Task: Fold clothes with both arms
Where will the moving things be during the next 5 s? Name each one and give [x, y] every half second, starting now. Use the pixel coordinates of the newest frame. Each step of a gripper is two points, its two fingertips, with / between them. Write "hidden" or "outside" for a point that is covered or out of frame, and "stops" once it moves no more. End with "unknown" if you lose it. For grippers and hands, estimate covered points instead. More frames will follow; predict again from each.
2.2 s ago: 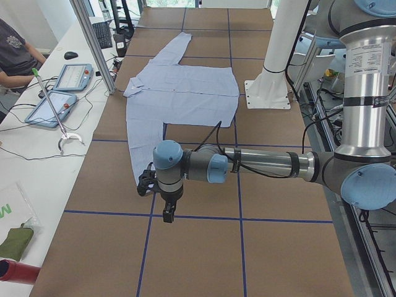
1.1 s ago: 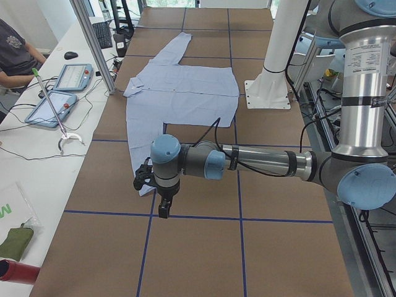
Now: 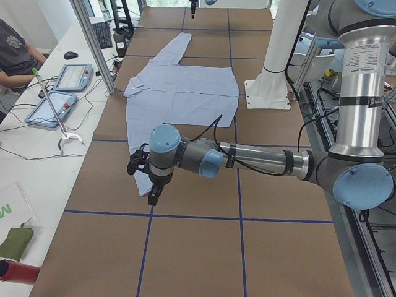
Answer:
robot's right gripper: [194, 19]/[194, 14] [193, 27]/[193, 23] [192, 33]/[192, 28] [191, 35]/[191, 30] [190, 36]/[190, 32] [191, 36]/[191, 34] [191, 36]/[191, 34] [191, 35]/[191, 35] [188, 34]/[188, 34] [181, 32]/[181, 32] [171, 38]/[171, 38]

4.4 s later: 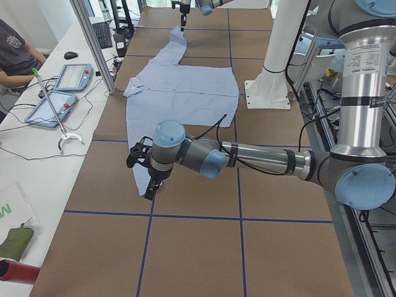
robot's left gripper: [150, 197]/[160, 177] [151, 198]/[160, 178] [152, 202]/[161, 182] [153, 205]/[161, 184] [153, 206]/[161, 186] [152, 205]/[160, 184] [152, 205]/[160, 185] [152, 205]/[159, 185] [147, 202]/[154, 181] [143, 196]/[150, 176] [141, 193]/[148, 172]
robot's right gripper: [182, 32]/[182, 32] [172, 37]/[172, 37] [167, 44]/[167, 44] [162, 58]/[162, 58] [162, 74]/[162, 74] [165, 85]/[165, 85] [163, 96]/[162, 94] [165, 98]/[163, 90] [159, 86]/[159, 78] [153, 71]/[155, 64] [151, 65]/[154, 57]

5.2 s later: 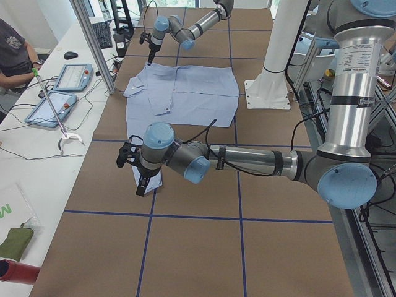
robot's left gripper: [140, 192]/[148, 172] [140, 191]/[148, 171] [140, 191]/[147, 171] [140, 191]/[147, 171] [140, 191]/[147, 171] [140, 190]/[147, 171] [140, 188]/[147, 168] [145, 182]/[149, 163] [152, 183]/[153, 166] [153, 187]/[152, 172] [151, 185]/[151, 172]
robot's right gripper: [150, 65]/[152, 57] [149, 65]/[152, 58] [149, 65]/[151, 61] [149, 65]/[150, 62] [148, 61]/[149, 61] [149, 57]/[149, 57] [148, 58]/[148, 55] [150, 50]/[152, 44] [166, 33]/[168, 27] [179, 23]/[179, 17] [183, 23]/[181, 17]

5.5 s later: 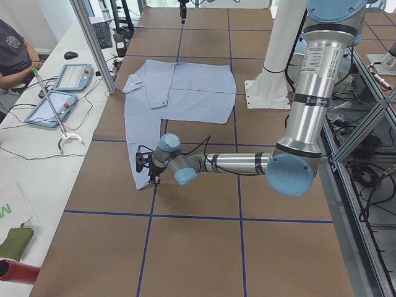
light blue long-sleeved shirt: [172, 103] [172, 103] [172, 102] [172, 102] [173, 100] [175, 98] [177, 95] [179, 93] stops
robot's left gripper: [151, 183]/[150, 175] [151, 183]/[150, 177] [151, 183]/[151, 179] [151, 176]/[151, 176] [150, 158]/[150, 158] [146, 119]/[146, 119] [153, 86]/[153, 86] [156, 62]/[156, 62] [161, 56]/[161, 55] [166, 56]/[166, 56] [168, 62]/[168, 62]
robot's right gripper: [184, 24]/[182, 17] [184, 24]/[182, 18] [184, 24]/[182, 17] [184, 24]/[183, 18] [187, 25]/[186, 19] [193, 30]/[192, 23] [198, 30]/[197, 24] stops

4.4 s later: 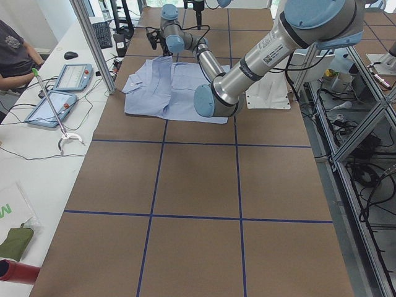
robot's left gripper: [165, 56]/[165, 56] [167, 61]/[167, 61] [175, 65]/[175, 65] [180, 64]/[180, 64] [183, 67]/[180, 56] [185, 75]/[183, 62] [191, 83]/[190, 69] stops
robot's right gripper: [200, 30]/[199, 24] [200, 31]/[199, 25] [200, 31]/[199, 25] [200, 31]/[199, 25] [199, 31]/[198, 25] [201, 42]/[201, 36] [212, 58]/[212, 52] [220, 64]/[220, 57] [226, 68]/[226, 61] [228, 70]/[228, 63] [228, 70]/[228, 65]

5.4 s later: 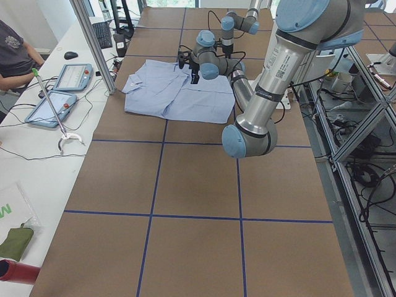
robot's left gripper: [192, 83]/[190, 70] [192, 83]/[190, 69] [192, 83]/[190, 69] [191, 83]/[190, 69] [191, 83]/[190, 69] [194, 88]/[192, 75] [209, 107]/[207, 94] [218, 118]/[215, 107] [218, 122]/[217, 112] [218, 122]/[217, 113] [219, 124]/[219, 115]
robot's right gripper: [228, 69]/[228, 65] [229, 69]/[229, 65] [229, 69]/[229, 65] [229, 69]/[229, 66] [229, 68]/[229, 67] [229, 67]/[229, 67] [227, 64]/[227, 64] [227, 63]/[227, 63] stops

